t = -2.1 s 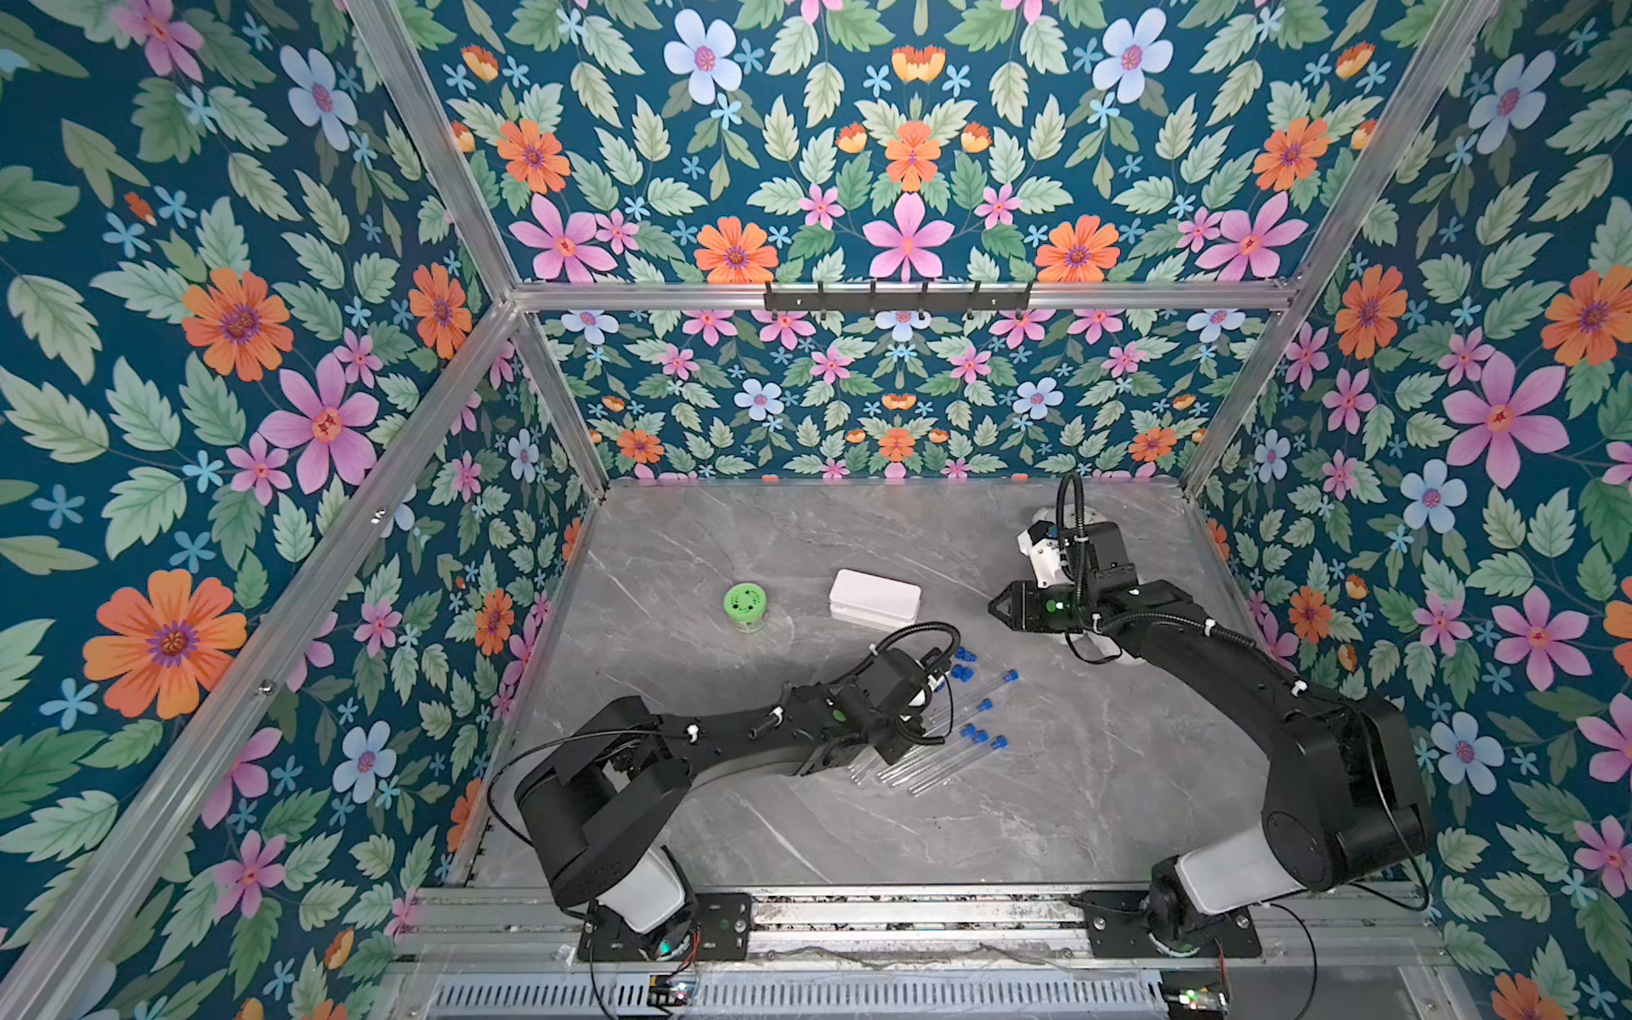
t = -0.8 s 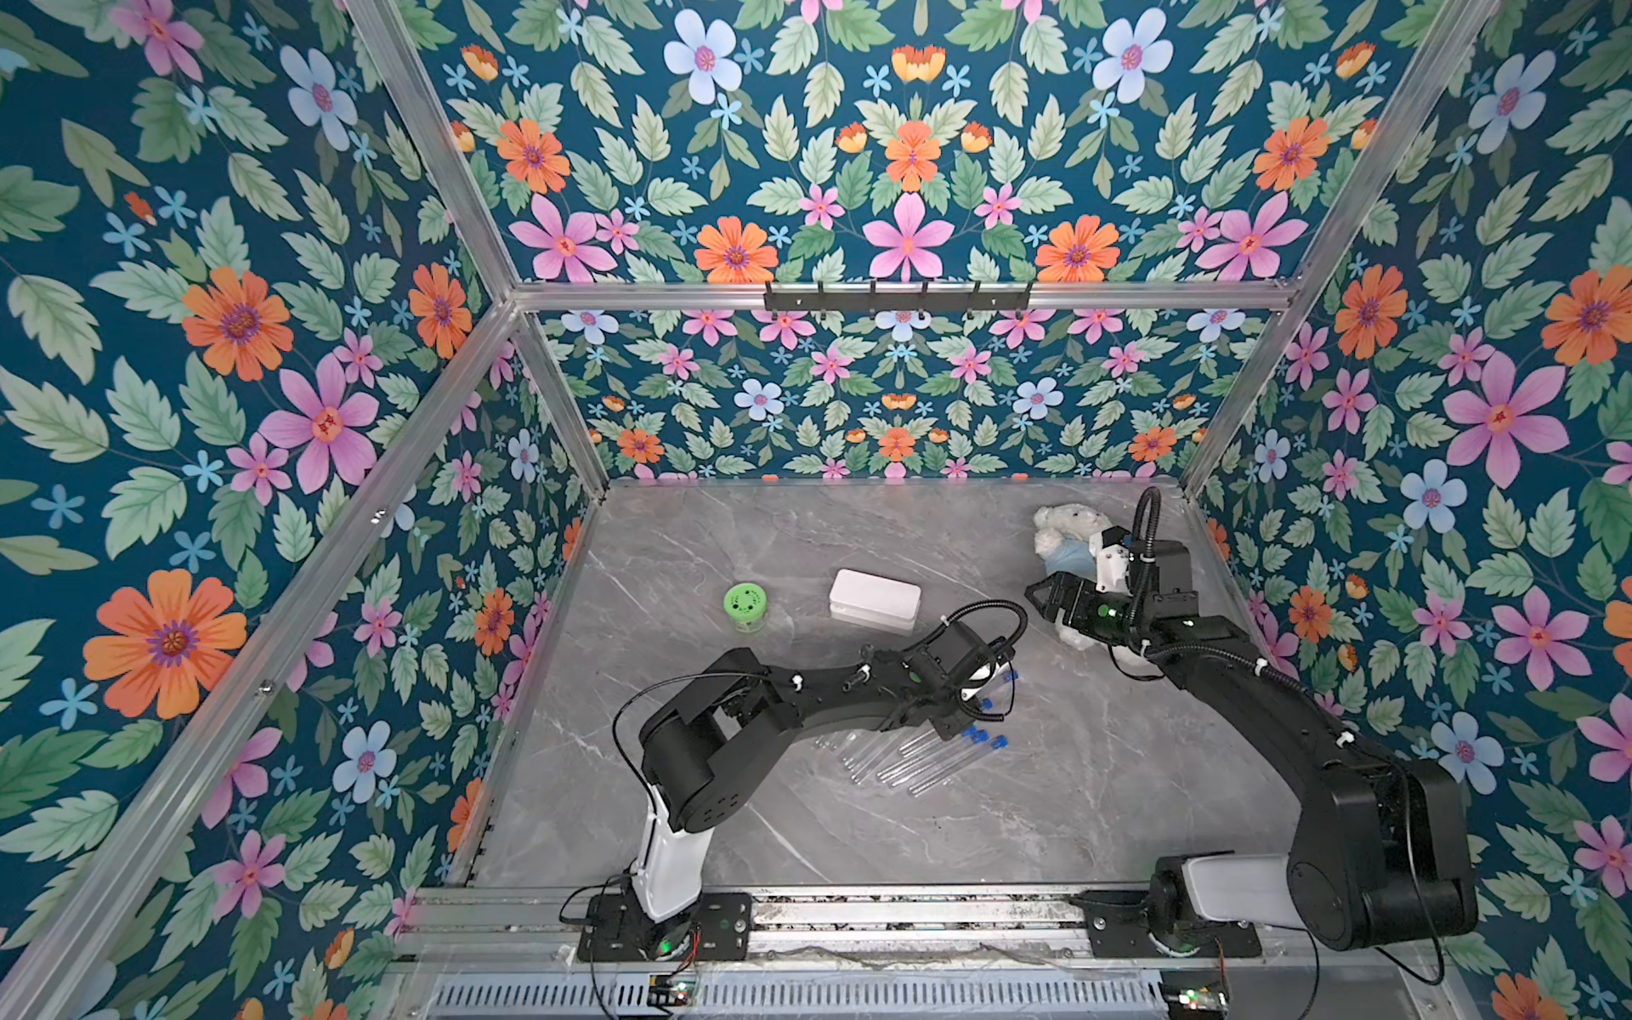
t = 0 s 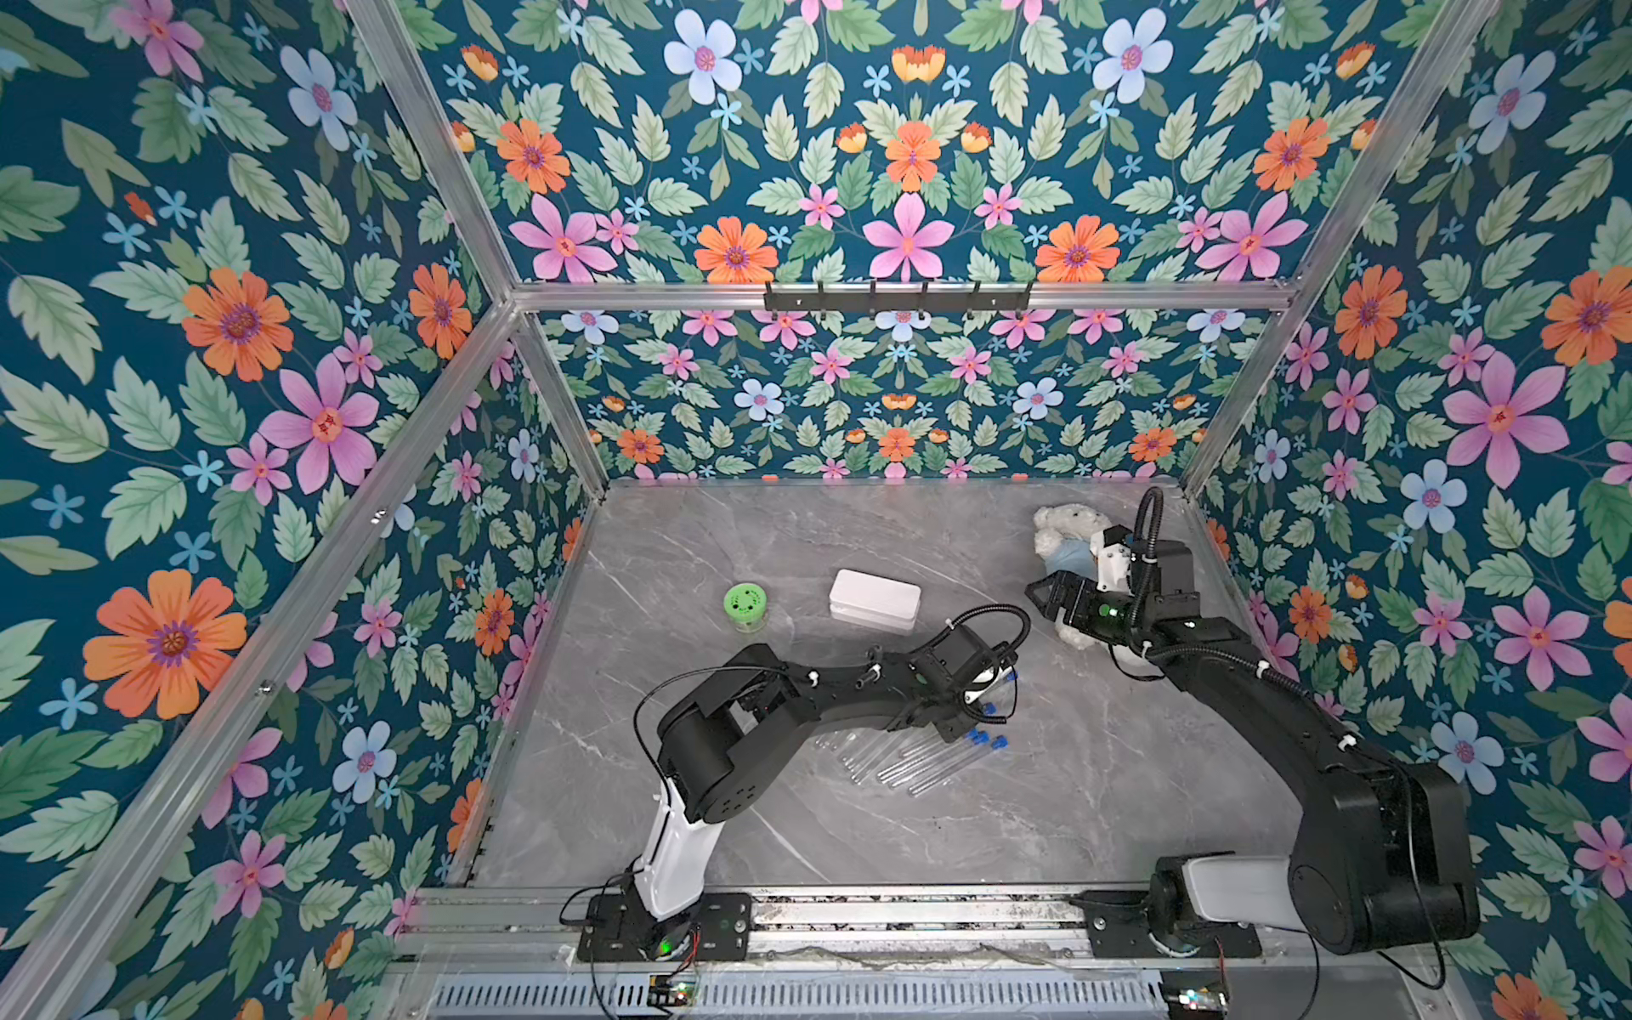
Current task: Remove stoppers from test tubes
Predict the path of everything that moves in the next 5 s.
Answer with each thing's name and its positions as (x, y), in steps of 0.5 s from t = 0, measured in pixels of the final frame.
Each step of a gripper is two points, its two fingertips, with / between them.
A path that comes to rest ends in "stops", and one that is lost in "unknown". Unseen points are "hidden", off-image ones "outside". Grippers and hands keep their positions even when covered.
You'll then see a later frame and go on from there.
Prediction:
clear test tube: (966, 704) (966, 704) (959, 683) (915, 685) (890, 680) stops
blue stopper: (1010, 676) (1010, 676) (1000, 653) (952, 656) (924, 650) (916, 643) (911, 640) hidden hidden hidden hidden
robot's left gripper: (962, 696)/(972, 710) (965, 697)/(970, 706) (956, 681)/(961, 688) (903, 693)/(908, 699) (879, 693)/(885, 700) stops
robot's right gripper: (1028, 590)/(1067, 605) (1029, 589)/(1069, 604) (1025, 589)/(1065, 605) (985, 592)/(1020, 602) (939, 614)/(963, 619) (919, 634)/(938, 639) (913, 637)/(926, 642) stops

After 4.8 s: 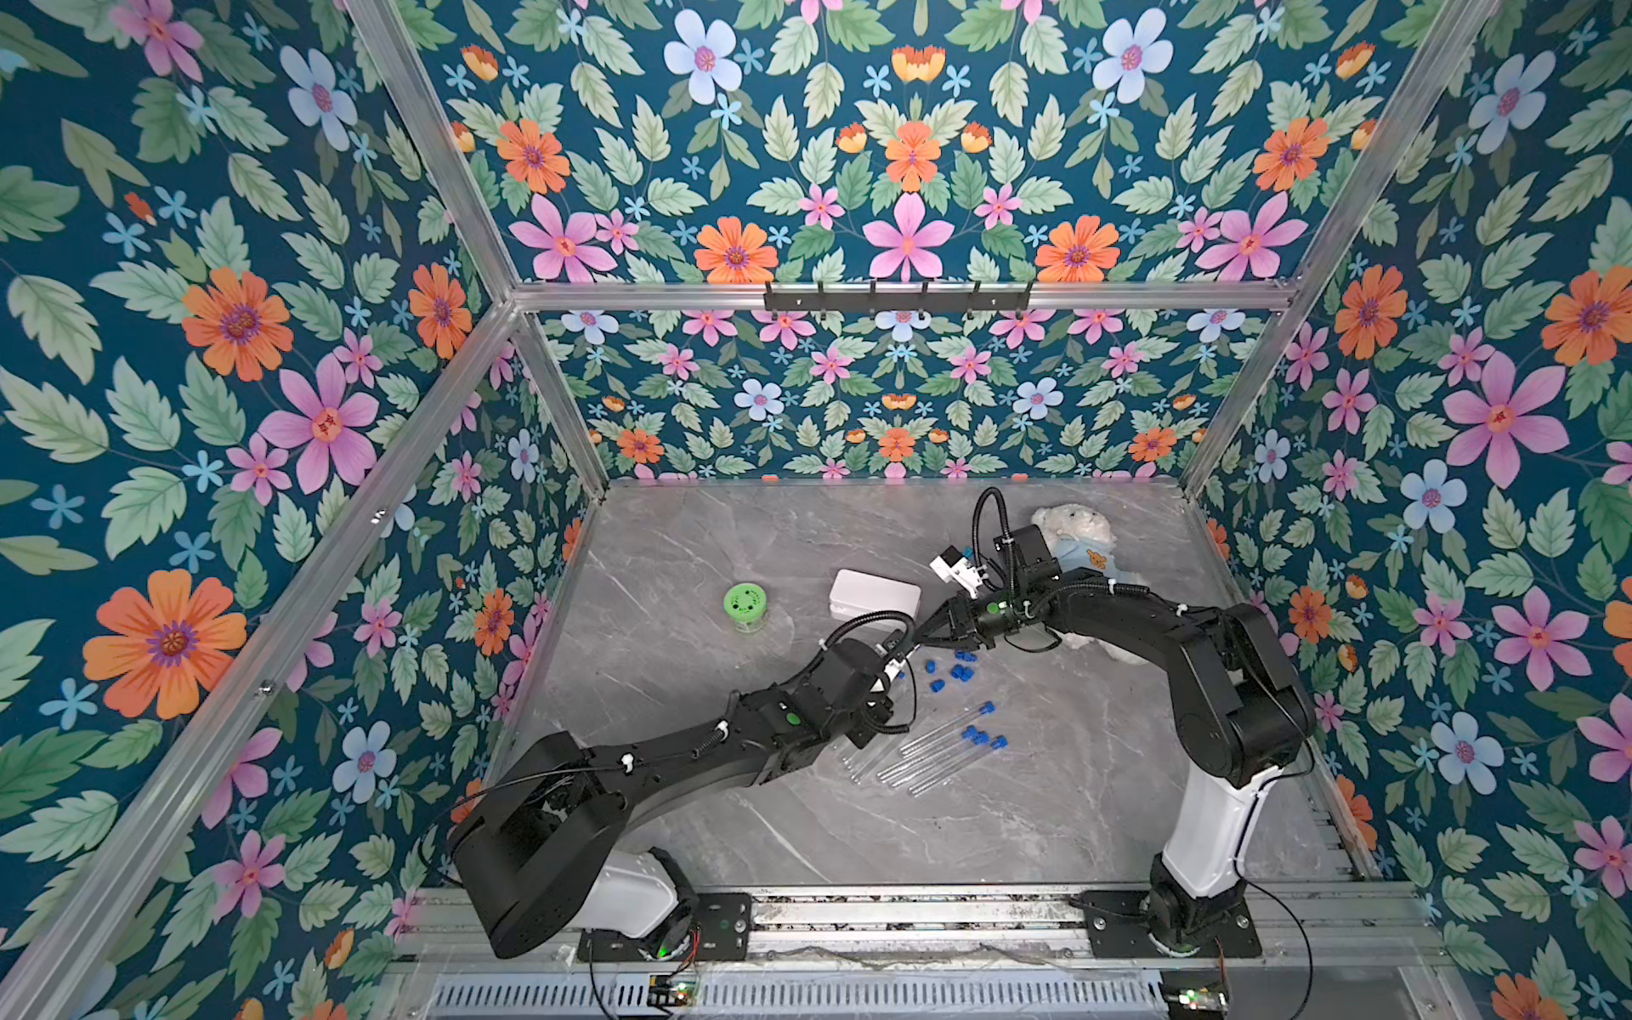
clear test tube: (880, 673) (882, 673) (885, 673) (887, 673) (877, 678) (883, 678) (885, 688) (886, 705) (887, 722) (887, 734) (887, 739)
robot's right gripper: (914, 638)/(916, 639) (919, 637)/(921, 639) (924, 632)/(927, 634) (931, 629)/(933, 631) (942, 620)/(944, 621) (947, 619)/(950, 620) (953, 643)/(956, 643) (952, 647)/(958, 646) (949, 648)/(958, 647) (951, 645)/(965, 643) (961, 632)/(978, 630)

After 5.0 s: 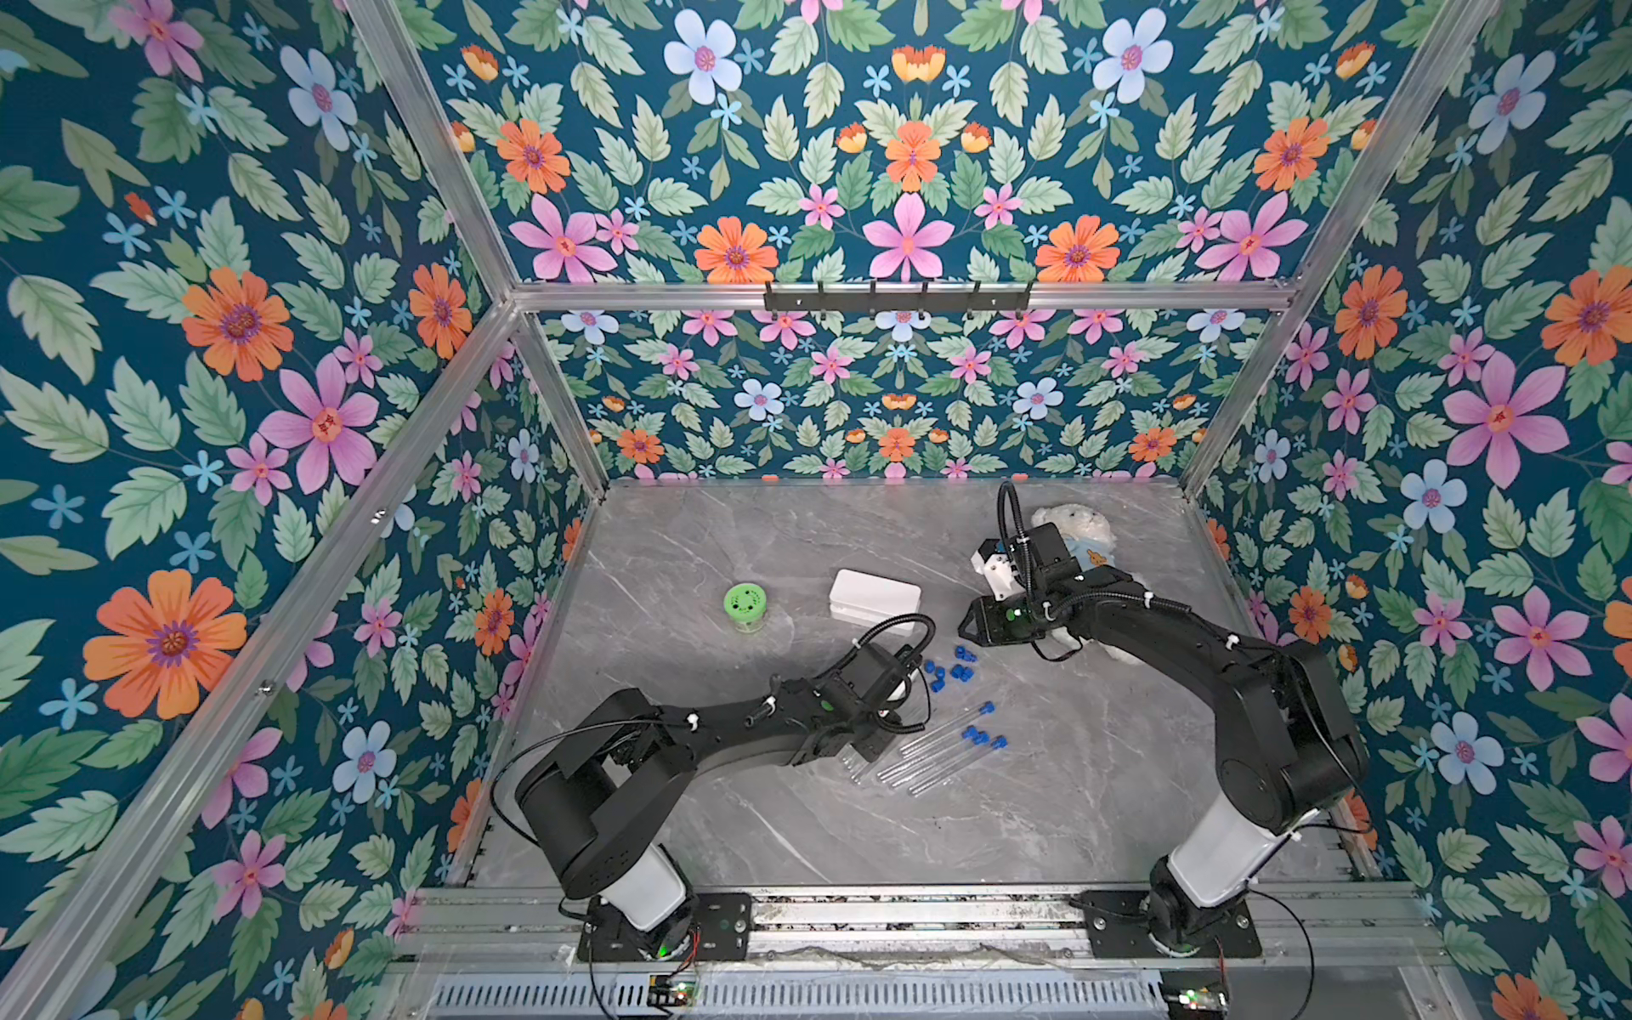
clear test tube: (938, 734) (938, 734) (938, 734) (938, 734) (938, 734) (938, 734) (938, 734) (941, 731) (946, 724) (921, 694) (877, 676)
blue stopper: (984, 706) (984, 706) (984, 706) (984, 706) (984, 706) (984, 706) (984, 706) (986, 703) (989, 694) (961, 666) (910, 643)
robot's left gripper: (880, 713)/(886, 718) (880, 711)/(885, 717) (879, 710)/(887, 718) (887, 704)/(897, 714) (934, 708)/(944, 721) (949, 714)/(958, 727) (949, 715)/(959, 728) (950, 716)/(959, 728) (950, 716)/(955, 723) (923, 703)/(929, 710) (879, 685)/(885, 692)
robot's right gripper: (961, 632)/(978, 630) (974, 612)/(993, 610) (977, 608)/(995, 607) (977, 605)/(1002, 604) (987, 598)/(1021, 602) (997, 596)/(1035, 605) (1001, 592)/(1037, 603) (1004, 590)/(1040, 602) (1008, 591)/(1045, 602) (1007, 590)/(1043, 602) (951, 599)/(978, 602)

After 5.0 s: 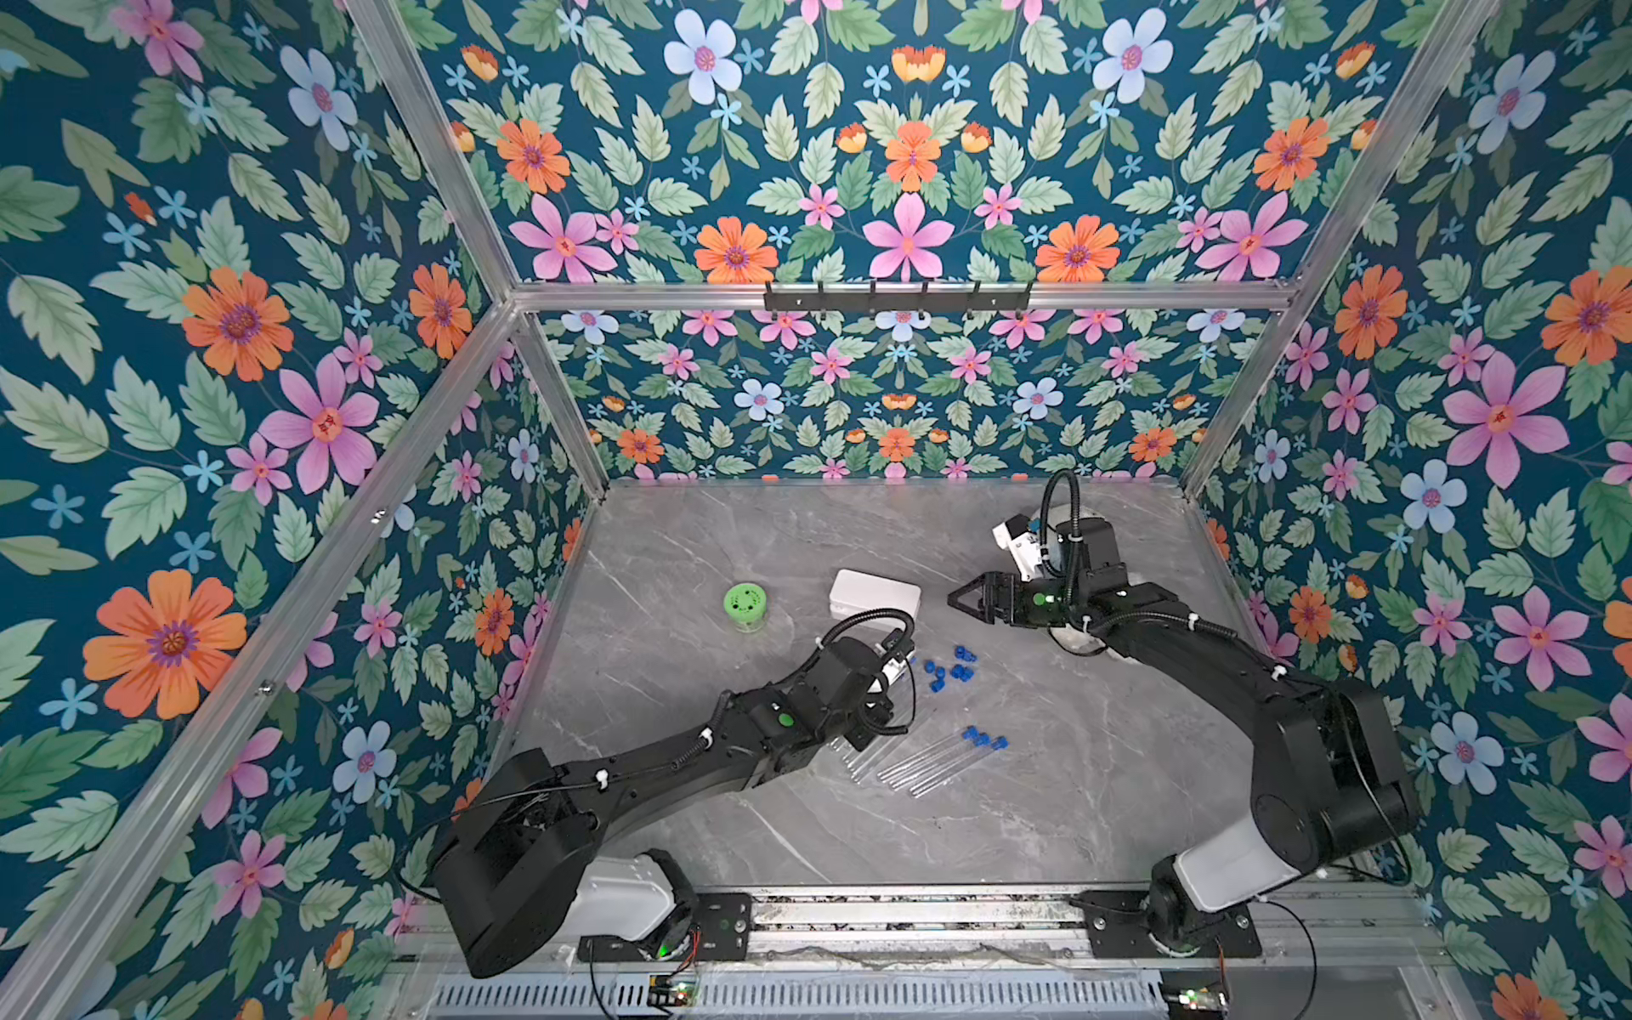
robot's right gripper: (951, 599)/(978, 602) (914, 624)/(930, 627) (900, 639)/(909, 642) (894, 644)/(900, 647) (894, 644)/(899, 647) (894, 646)/(898, 648) (895, 647)/(897, 648) (906, 641)/(908, 642) (920, 633)/(921, 634) (929, 620)/(931, 621) (944, 628)/(948, 628)

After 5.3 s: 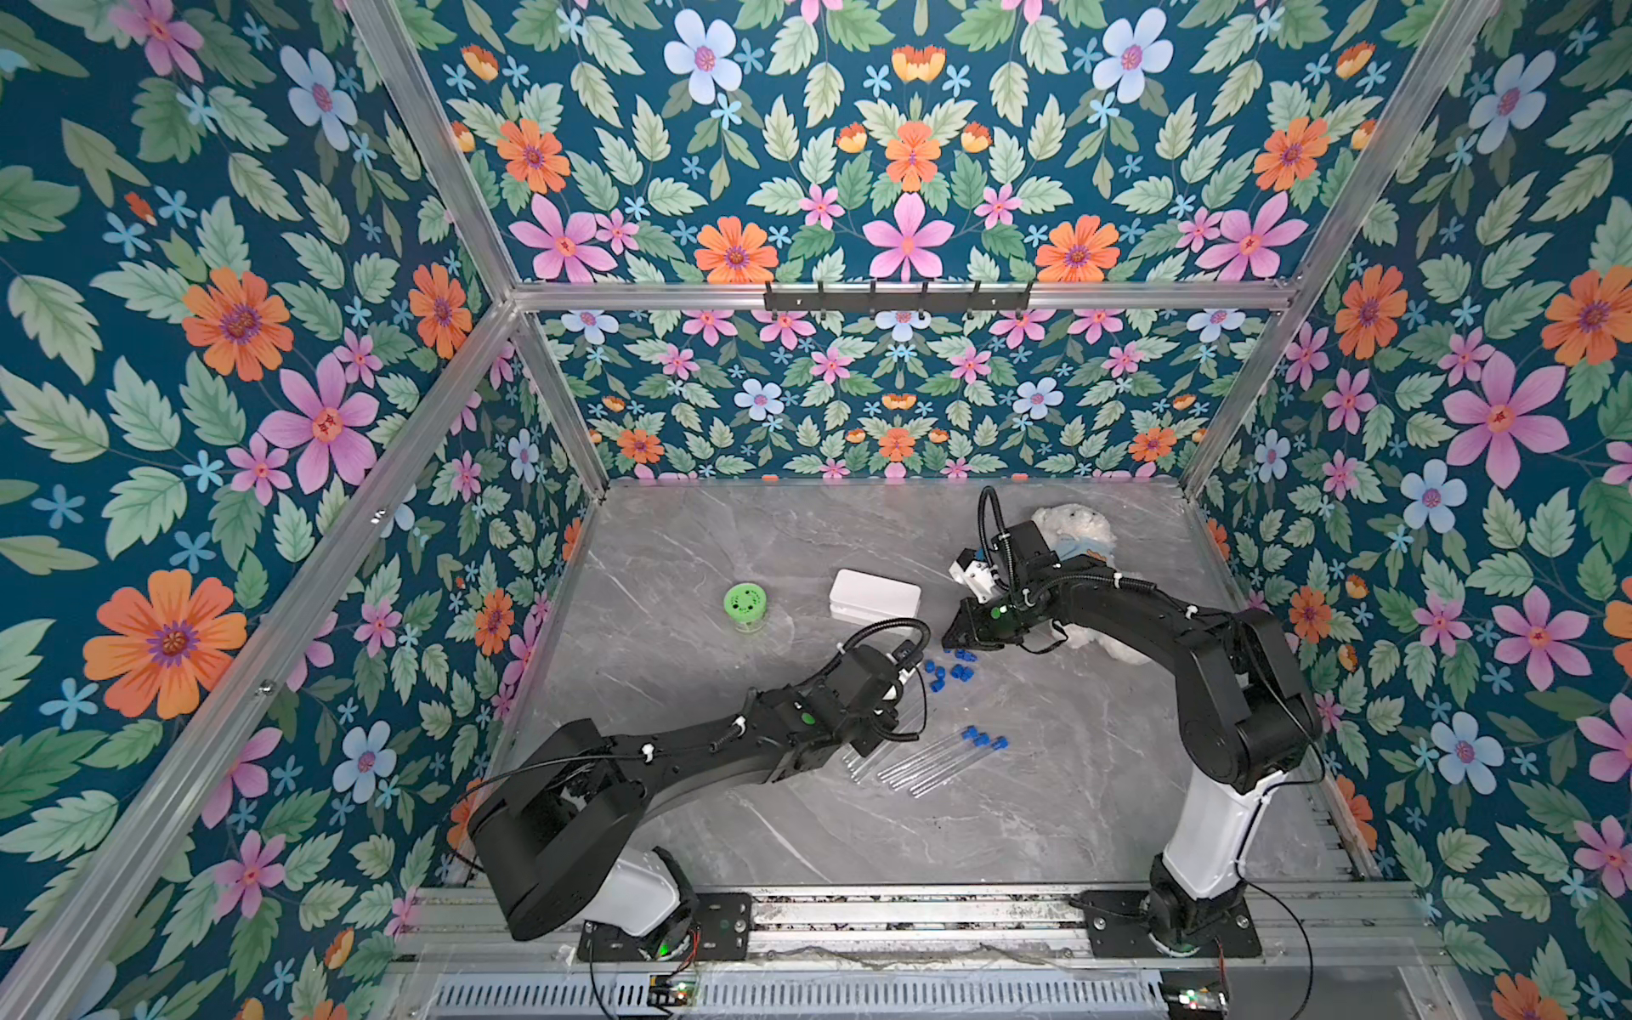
blue stopper: (966, 676) (966, 676) (966, 676) (968, 676) (976, 681) (982, 694) (984, 708) stops
robot's left gripper: (879, 695)/(884, 701) (879, 695)/(885, 702) (876, 694)/(882, 700) (876, 695)/(882, 701) (876, 696)/(882, 702) (874, 695)/(883, 706) (876, 687)/(887, 698) (914, 717)/(926, 734) (933, 731)/(944, 748) stops
robot's right gripper: (945, 642)/(949, 643) (948, 651)/(953, 651) (948, 651)/(955, 651) (946, 649)/(959, 649) (951, 645)/(965, 644) (954, 642)/(968, 642) (955, 637)/(972, 637) (962, 622)/(991, 628) (982, 602)/(1011, 615) stops

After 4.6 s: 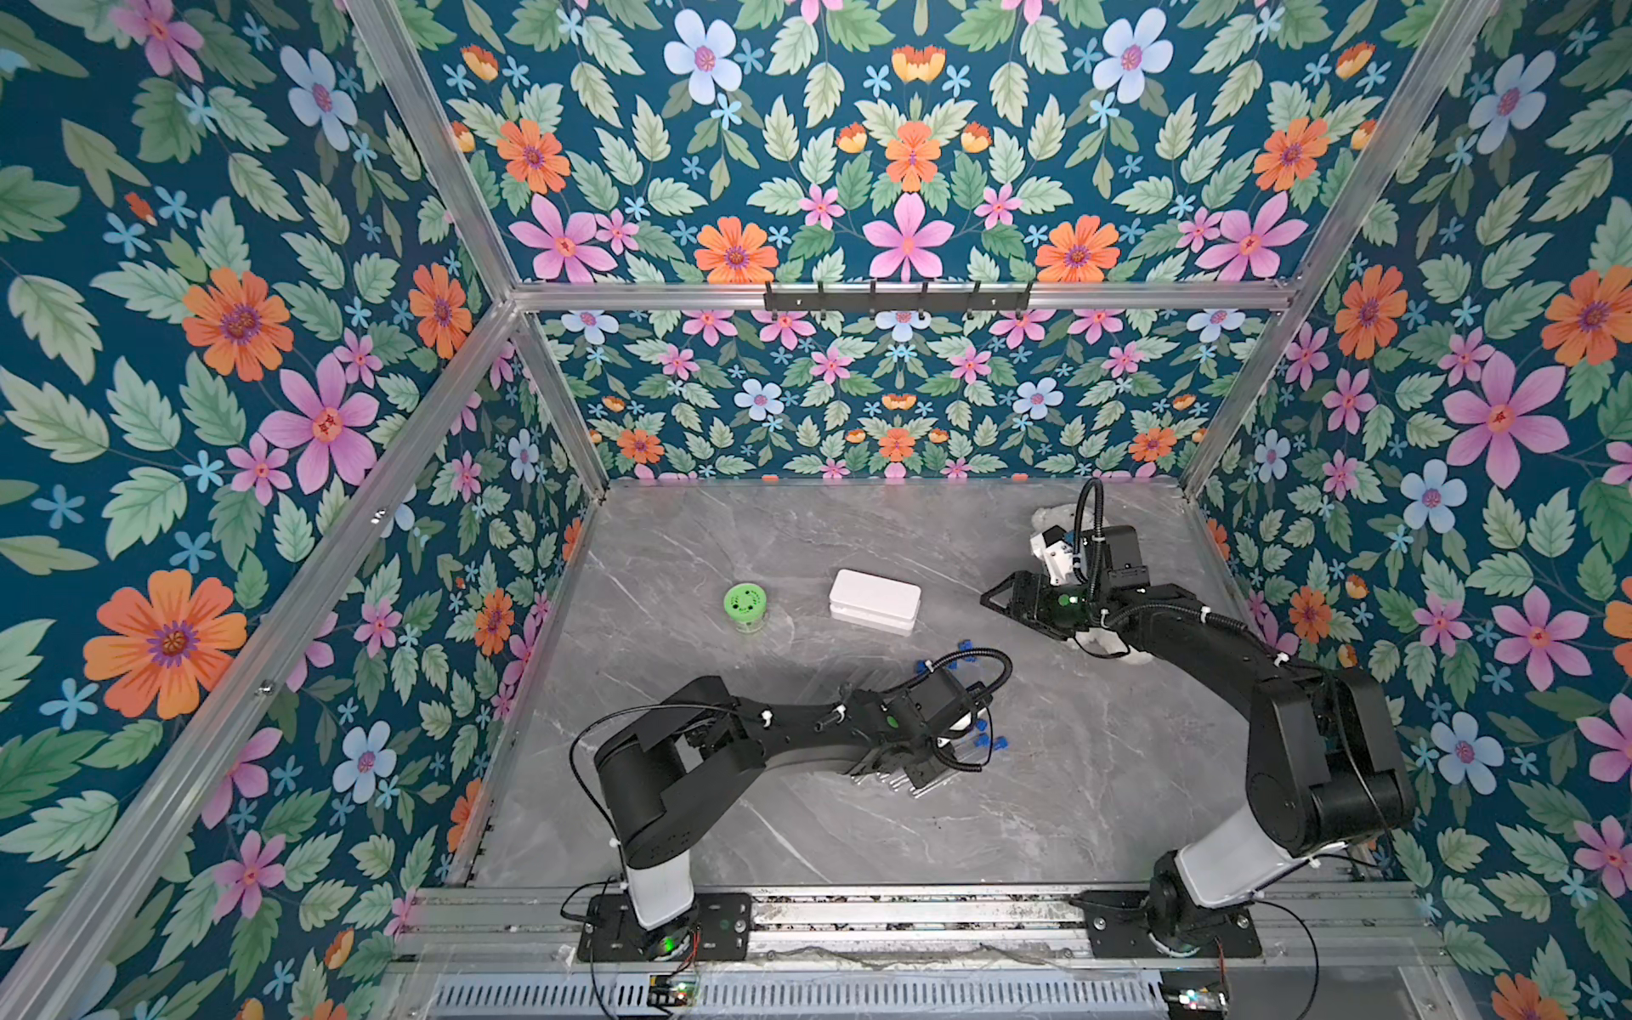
clear test tube: (926, 757) (926, 757) (926, 733) (895, 690) (883, 679) (881, 677) (878, 676) (878, 676) (881, 676) stops
blue stopper: (969, 732) (969, 732) (967, 705) (932, 660) (918, 648) (914, 646) hidden hidden hidden hidden hidden
blue stopper: (982, 722) (984, 720) (1001, 703) (1009, 695) (1005, 698) stops
robot's left gripper: (931, 736)/(942, 752) (934, 737)/(942, 750) (936, 729)/(941, 736) (886, 697)/(892, 704) (872, 688)/(878, 694) (869, 683)/(876, 690) (869, 683)/(876, 689) (871, 681)/(877, 688) (871, 683)/(878, 689) (876, 681)/(882, 688) (884, 677)/(890, 683)
robot's right gripper: (983, 599)/(1012, 613) (990, 598)/(1020, 611) (997, 595)/(1026, 610) (956, 598)/(981, 606) (914, 631)/(926, 636) (898, 644)/(908, 649) (892, 654)/(899, 658) (891, 656)/(896, 659) (893, 658)/(896, 659) (900, 655)/(903, 656) (911, 649)/(914, 650)

